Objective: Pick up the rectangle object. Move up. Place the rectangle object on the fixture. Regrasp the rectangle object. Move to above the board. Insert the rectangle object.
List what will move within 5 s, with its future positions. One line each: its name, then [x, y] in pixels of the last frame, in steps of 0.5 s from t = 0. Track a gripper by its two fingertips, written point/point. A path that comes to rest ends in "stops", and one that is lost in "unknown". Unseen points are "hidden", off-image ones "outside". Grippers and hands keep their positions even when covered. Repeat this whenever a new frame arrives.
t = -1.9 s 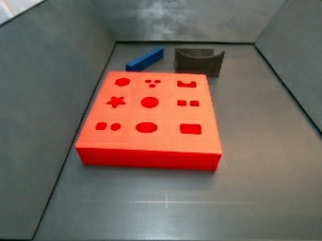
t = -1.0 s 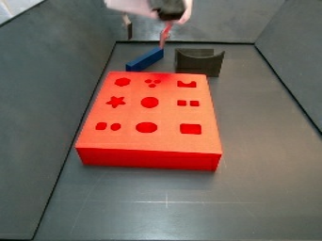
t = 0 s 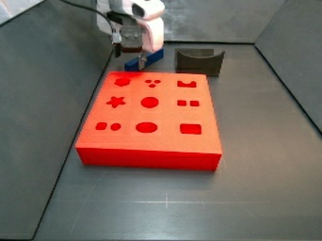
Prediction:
blue rectangular block: [144, 60] [144, 60] [143, 60] [139, 59] [135, 58] [135, 55] [136, 48] [135, 38] [134, 22] [131, 8] [132, 0]
gripper: [141, 69]/[120, 59] [138, 73]/[117, 63] [135, 72]/[115, 64] [129, 70]/[120, 66] [128, 70]/[119, 66] [129, 70]/[120, 66] [129, 62]/[120, 58] [129, 50]/[119, 47] [128, 35]/[117, 32] [125, 15]/[114, 13] [132, 6]/[118, 5]

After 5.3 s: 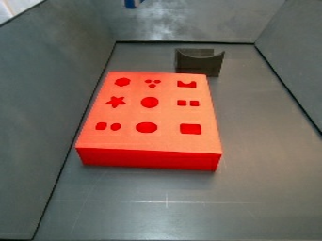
blue rectangular block: [137, 0] [149, 1] [162, 2] [175, 4] [184, 9] [192, 16] [197, 24] [198, 39] [198, 47] [199, 49] [199, 50]
gripper: [141, 6]/[126, 6] [158, 7]/[142, 6] [172, 8]/[156, 8] [185, 10]/[168, 10] [197, 10]/[180, 11] [207, 10]/[190, 10] [215, 10]/[198, 9] [212, 35]/[196, 35] [212, 41]/[196, 41] [218, 42]/[189, 41] [226, 22]/[190, 22]

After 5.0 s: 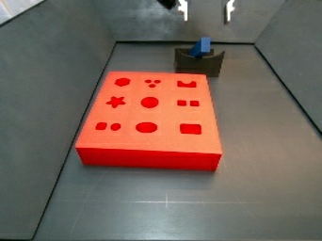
gripper: [226, 22]/[190, 22] outside outside outside outside outside outside outside outside [224, 23]/[189, 23] [220, 46]/[188, 47]

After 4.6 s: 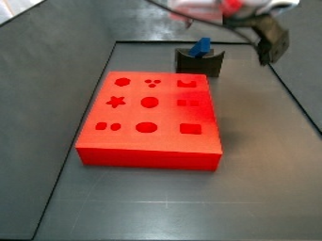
blue rectangular block: [199, 50] [199, 50] [199, 45] [199, 20] hidden hidden hidden hidden hidden [159, 0] [159, 1]
gripper: [223, 27]/[189, 28] [219, 49]/[188, 50] [209, 52]/[195, 52] [211, 26]/[196, 26] outside outside outside outside outside outside outside

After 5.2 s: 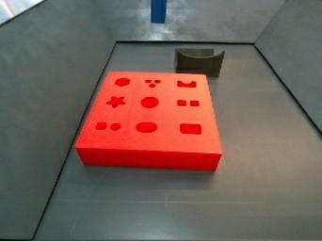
blue rectangular block: [159, 1] [164, 9] [167, 21] [170, 35] [178, 39] [199, 40] [204, 38] [210, 40] [206, 57] [207, 63] [205, 70]
gripper: outside outside outside [171, 24]/[155, 16] [173, 25]/[159, 18] [198, 27]/[184, 19] [204, 26]/[192, 17] [209, 27]/[197, 18] [203, 48]/[195, 37] [202, 54]/[195, 42] [200, 67]/[193, 55]

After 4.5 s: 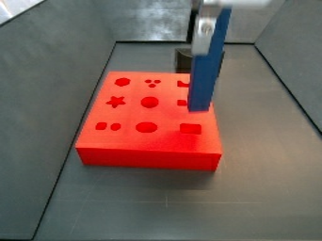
blue rectangular block: [207, 63] [205, 70] [203, 77] [200, 83] [198, 86] [198, 88] [198, 89] [200, 90] [201, 91] [199, 92] [198, 94]
gripper: [202, 54]/[195, 42] [200, 67]/[193, 55] [197, 75]/[192, 62] [197, 75]/[192, 62] [194, 79]/[189, 66] [192, 82]/[188, 69] [199, 82]/[194, 69] [198, 84]/[193, 70] [196, 84]/[192, 71] stops

